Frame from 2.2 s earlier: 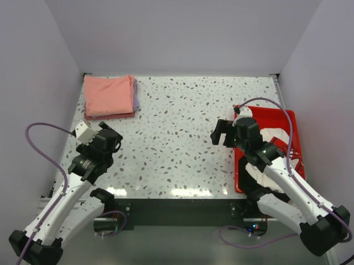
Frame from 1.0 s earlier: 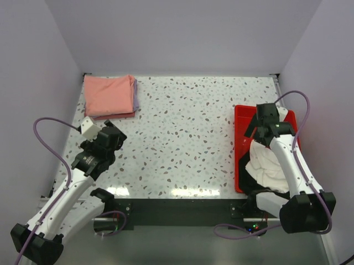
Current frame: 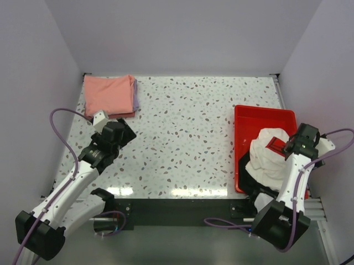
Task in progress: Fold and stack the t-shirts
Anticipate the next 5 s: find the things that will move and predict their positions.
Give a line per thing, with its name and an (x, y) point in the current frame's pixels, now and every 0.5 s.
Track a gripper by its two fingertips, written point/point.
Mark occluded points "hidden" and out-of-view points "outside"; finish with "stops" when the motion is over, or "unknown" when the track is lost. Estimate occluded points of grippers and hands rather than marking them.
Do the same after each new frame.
white t-shirt with red print: (272, 160) (272, 160) (273, 157) (258, 127) (240, 92) (197, 99) (170, 121) (168, 126) stops
robot's left gripper: (114, 141)/(131, 130) (115, 141)/(132, 130) (115, 141)/(132, 130) (115, 142)/(131, 131) (113, 146)/(130, 135) (110, 149)/(127, 137) (110, 154)/(127, 142) (123, 160)/(139, 150) (128, 155)/(139, 148) (138, 146)/(138, 146) (136, 143)/(136, 143)
robot's right gripper: (291, 156)/(301, 171) (295, 162)/(298, 168) (305, 145)/(305, 145) (306, 98)/(306, 99) (255, 51)/(255, 51) (193, 46)/(193, 46) (173, 94)/(173, 94) (159, 110)/(176, 106) (183, 112)/(203, 108) (205, 134)/(225, 133) (194, 141)/(208, 141)

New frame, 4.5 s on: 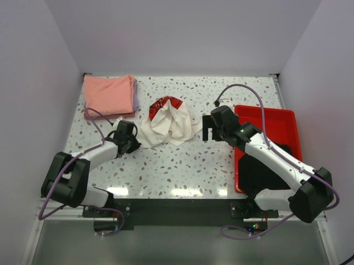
white t-shirt with red print: (168, 126) (167, 125) (166, 124) (171, 120) (178, 115) (169, 117) (164, 101) (166, 83) (169, 98) (168, 129) (168, 129)
robot's left gripper: (138, 146)/(138, 146) (136, 143)/(136, 143) (128, 139)/(128, 139) (122, 122)/(122, 122) (95, 85)/(95, 85) (42, 69)/(42, 69) (82, 46)/(82, 46) (48, 16)/(48, 16) (79, 116)/(79, 116) (91, 144)/(91, 144) (91, 144)/(91, 144)
robot's right gripper: (205, 134)/(225, 133) (194, 141)/(208, 141) (189, 137)/(190, 137) (200, 118)/(200, 118) (229, 83)/(229, 83) (258, 67)/(259, 67) (234, 53)/(235, 53) (237, 35)/(238, 35) (221, 120)/(221, 120) (212, 136)/(218, 136) (199, 159)/(216, 150)

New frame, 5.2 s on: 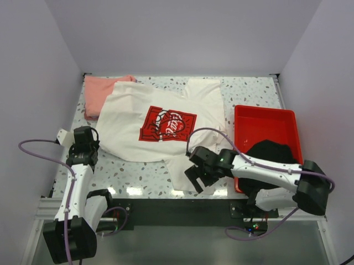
robot's left gripper: (91, 145)/(91, 145) (92, 147)/(92, 147) (89, 146)/(89, 146) (86, 152)/(86, 152) (89, 150)/(89, 150) (88, 137)/(88, 137) (90, 130)/(90, 130) (94, 120)/(94, 120) (97, 119)/(97, 119) (85, 122)/(96, 105) (90, 148)/(101, 131)
robot's right gripper: (197, 189)/(212, 178) (203, 194)/(209, 189) (206, 194)/(207, 194) (207, 208)/(207, 208) (208, 182)/(208, 182) (209, 157)/(209, 157) (212, 136)/(212, 135) (213, 131)/(213, 131) (210, 123)/(211, 123) (201, 124)/(219, 121) (192, 141)/(205, 138)

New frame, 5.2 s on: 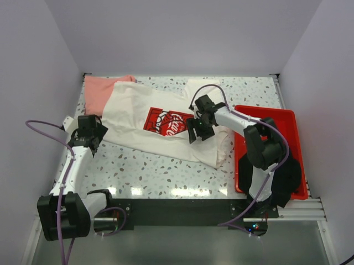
robot's left gripper: (90, 148)/(101, 131) (90, 148)/(101, 131) (90, 148)/(101, 131) (90, 148)/(101, 132) (92, 147)/(103, 131) (102, 140)/(113, 126) (104, 139)/(116, 126) (102, 140)/(114, 127) (98, 138)/(110, 123) (95, 147)/(105, 134) (100, 137)/(102, 134)
robot's right gripper: (191, 142)/(202, 140) (195, 137)/(197, 136) (187, 124)/(187, 124) (175, 123)/(188, 118) (195, 127)/(212, 123) (207, 149)/(216, 148) (211, 146)/(211, 146) (218, 137)/(218, 137) (207, 134)/(225, 131) (194, 157)/(211, 153) (201, 161)/(219, 163)

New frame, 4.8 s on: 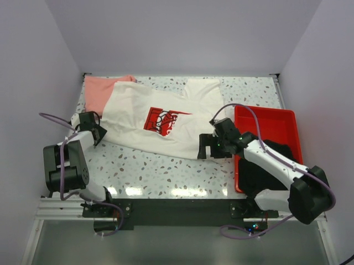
white t-shirt with red print: (166, 121) (166, 121) (166, 121) (166, 121) (163, 128) (164, 138) (165, 143) stops
robot's left gripper: (98, 139)/(103, 133) (102, 134)/(102, 134) (99, 127)/(99, 127) (95, 116)/(95, 116) (87, 126)/(87, 126) (95, 166)/(95, 166) (92, 177)/(92, 174) (85, 177)/(85, 155) (92, 131)/(104, 114) (104, 95)/(115, 87) (109, 104)/(118, 100)
robot's right gripper: (198, 158)/(215, 157) (209, 158)/(223, 162) (214, 157)/(222, 159) (214, 154)/(215, 154) (218, 158)/(220, 158) (222, 173)/(223, 173) (224, 175)/(226, 174) (213, 171)/(232, 169) (201, 147)/(219, 145) (197, 129)/(216, 127) (202, 129)/(220, 128)

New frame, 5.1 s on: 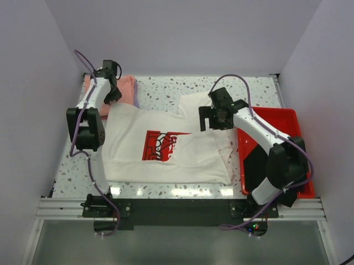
white t-shirt with red print: (165, 144) (165, 144) (165, 144) (165, 144) (165, 144) (165, 144) (165, 145) (164, 148) (163, 154) (162, 157) (161, 158)
robot's left gripper: (109, 103)/(116, 101) (113, 101)/(113, 101) (112, 99)/(112, 99) (113, 101)/(113, 101) (114, 102)/(114, 102) (114, 102)/(114, 102) (113, 105)/(113, 105) (107, 122)/(107, 122) (96, 133)/(96, 133) (94, 143)/(94, 143) (91, 166)/(94, 159)
robot's right gripper: (202, 130)/(220, 129) (204, 128)/(222, 127) (198, 103)/(216, 102) (192, 91)/(208, 90) (193, 92)/(205, 91) (200, 94)/(200, 94) (200, 95)/(200, 95) (209, 108)/(209, 108) (215, 124)/(216, 124) (217, 139)/(217, 139) (210, 167)/(214, 165)

